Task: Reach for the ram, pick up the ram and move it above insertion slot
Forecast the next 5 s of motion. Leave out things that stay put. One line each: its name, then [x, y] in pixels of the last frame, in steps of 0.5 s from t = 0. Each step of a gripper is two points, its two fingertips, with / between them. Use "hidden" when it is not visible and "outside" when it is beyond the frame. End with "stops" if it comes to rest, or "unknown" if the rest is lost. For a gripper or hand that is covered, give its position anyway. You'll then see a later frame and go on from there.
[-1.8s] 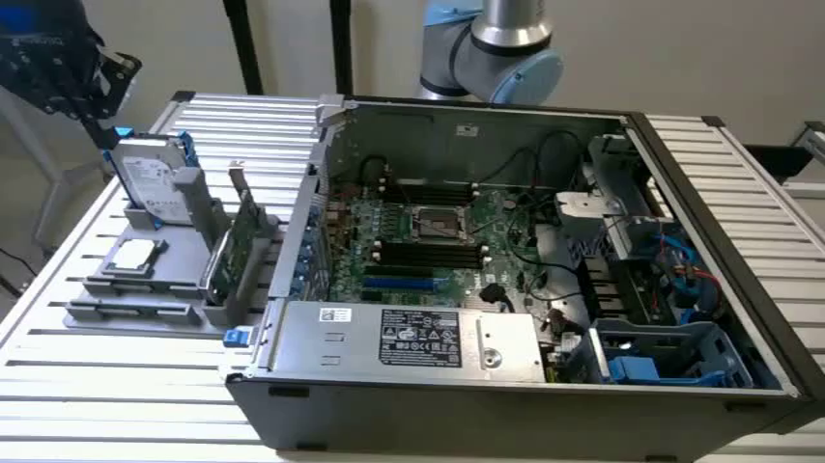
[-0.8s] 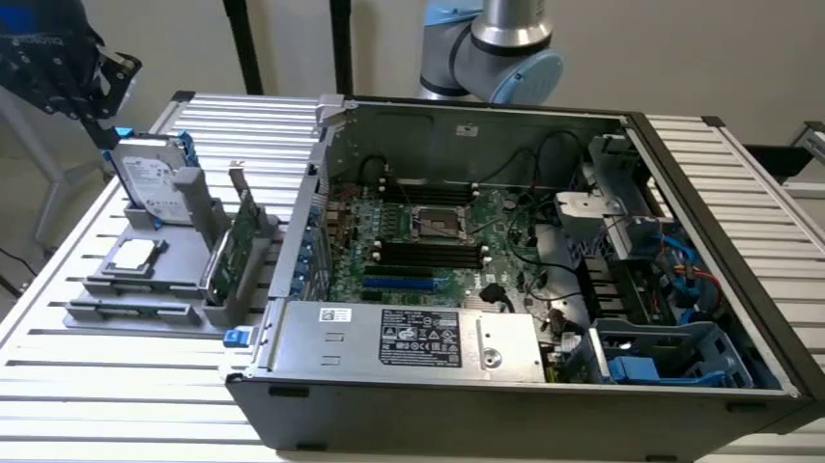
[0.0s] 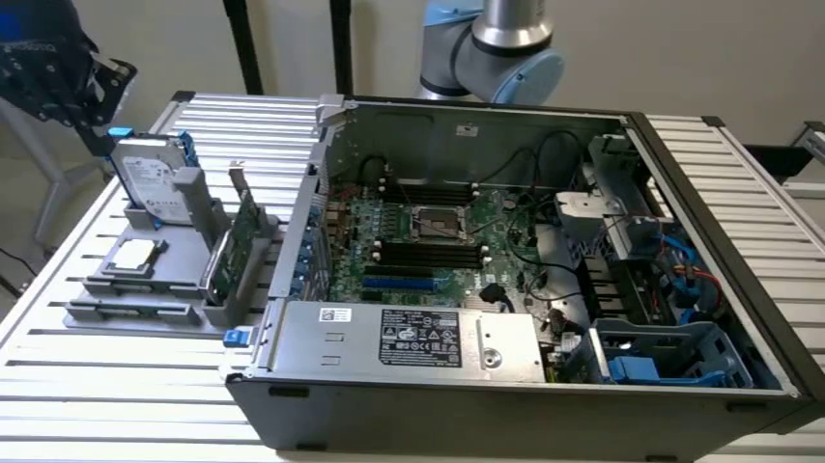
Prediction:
gripper: [110, 148]/[109, 148] [100, 162]/[99, 162] [89, 178]/[88, 178] [80, 191]/[79, 191] stops

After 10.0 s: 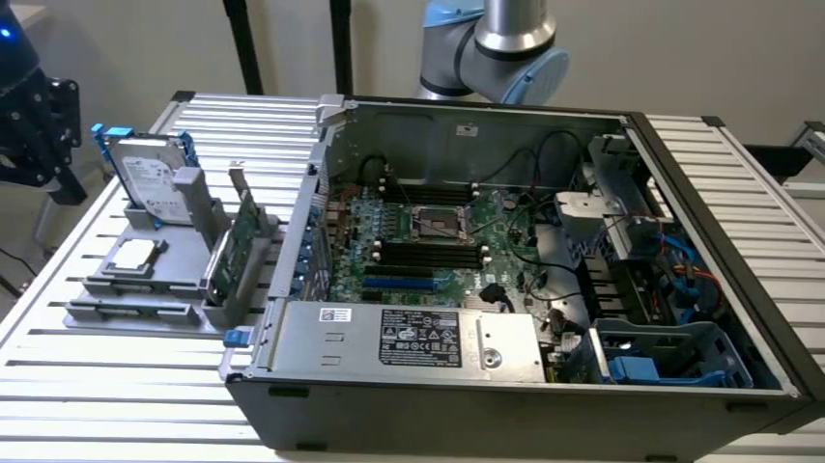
gripper: [77, 201]/[76, 201] [78, 201]/[78, 202] [79, 202]/[79, 202] [82, 197]/[77, 207] [88, 197]/[77, 217] [92, 203]/[81, 224] [97, 210]/[86, 230] [101, 217]/[90, 237] [106, 223]/[94, 243] [109, 229]/[99, 249] [113, 235]/[102, 255]

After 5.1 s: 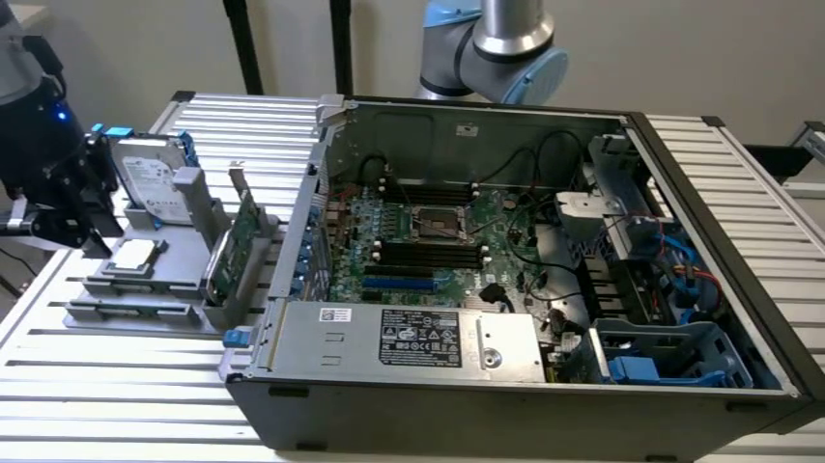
gripper: [114, 236]/[103, 256] [118, 242]/[107, 262] [121, 249]/[110, 269] [122, 257]/[112, 277] [124, 266]/[113, 286] [125, 275]/[115, 295] [127, 282]/[117, 303] [129, 289]/[119, 310] [132, 295]/[122, 315] [135, 299]/[125, 320] [139, 303]/[129, 324]

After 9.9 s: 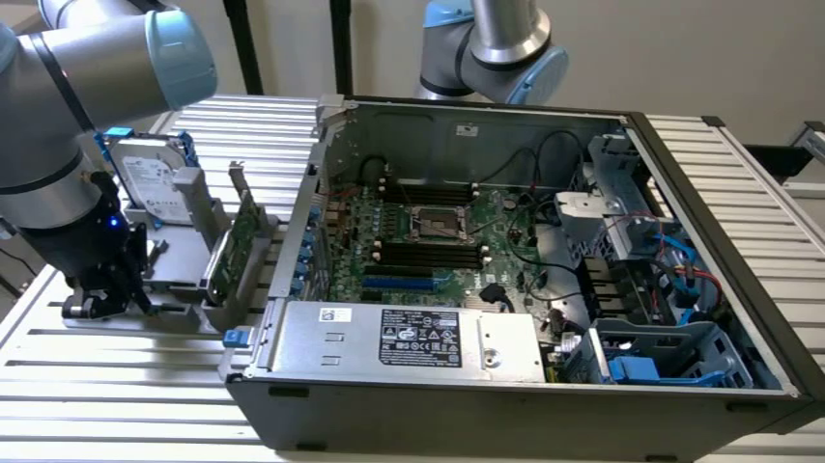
green RAM stick: [130, 310] [130, 310] [130, 310] [130, 310] [126, 306] [120, 300] [112, 290] [108, 280] [110, 270] [119, 256] [130, 240]
gripper: [140, 311]/[139, 313] [140, 311]/[139, 313] [140, 311]/[139, 314] [140, 311]/[139, 313] [138, 309]/[137, 311] [133, 304]/[132, 306] [125, 294]/[123, 297] [118, 283]/[117, 285] [120, 270]/[118, 273] [130, 256]/[129, 259] [144, 241]/[143, 244]

